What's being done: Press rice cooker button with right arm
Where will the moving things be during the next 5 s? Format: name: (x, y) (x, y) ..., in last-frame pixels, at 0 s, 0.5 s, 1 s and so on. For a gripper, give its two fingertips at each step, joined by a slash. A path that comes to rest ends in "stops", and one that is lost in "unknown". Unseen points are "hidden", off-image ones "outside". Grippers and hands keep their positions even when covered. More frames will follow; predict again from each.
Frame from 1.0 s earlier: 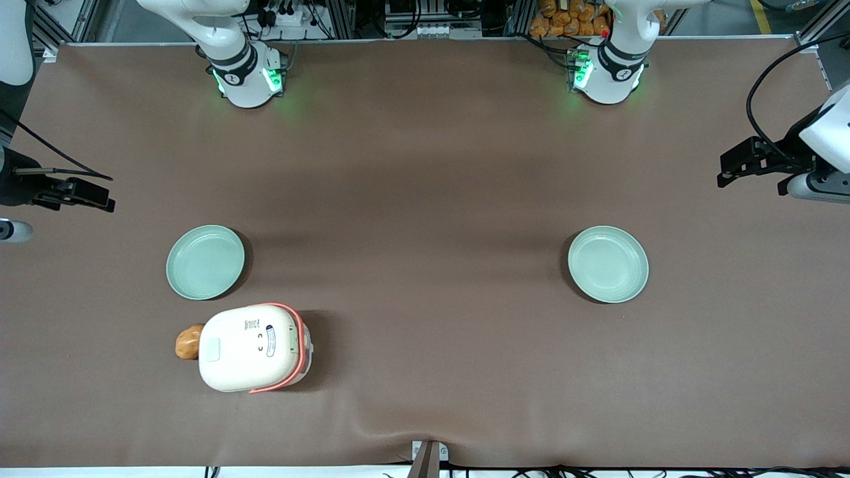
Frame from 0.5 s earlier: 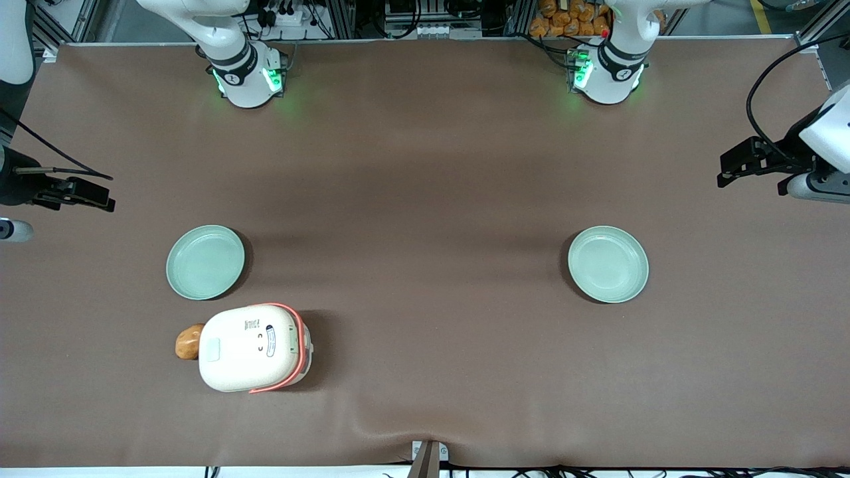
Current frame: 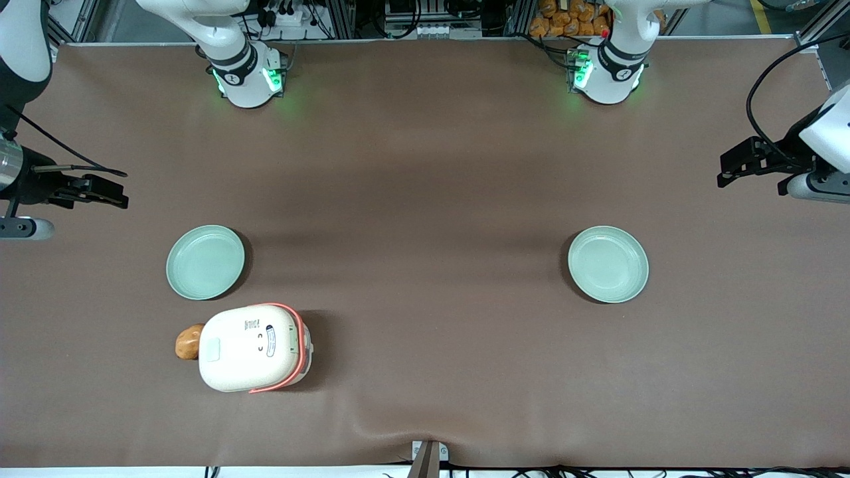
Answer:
gripper: (77, 204)/(126, 204) (92, 208)/(141, 206) (130, 269)/(177, 265) (180, 311)/(204, 307) (208, 331)/(208, 331) (214, 339)/(214, 339) (212, 344)/(212, 344) stops

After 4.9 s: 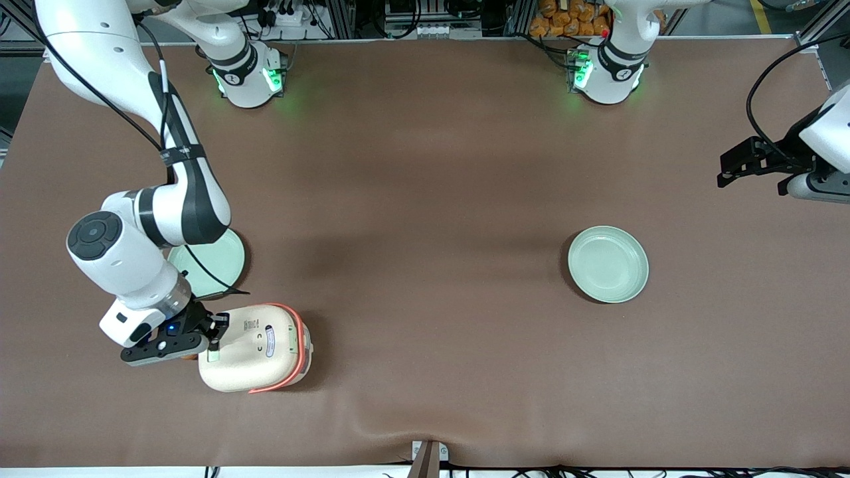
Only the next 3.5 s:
gripper: (215, 347)/(215, 347) (214, 347)/(214, 346) (195, 327)/(199, 326) (165, 291)/(191, 286) (116, 220)/(165, 213) (91, 195)/(141, 190) (80, 219)/(128, 217) (91, 216)/(136, 220)

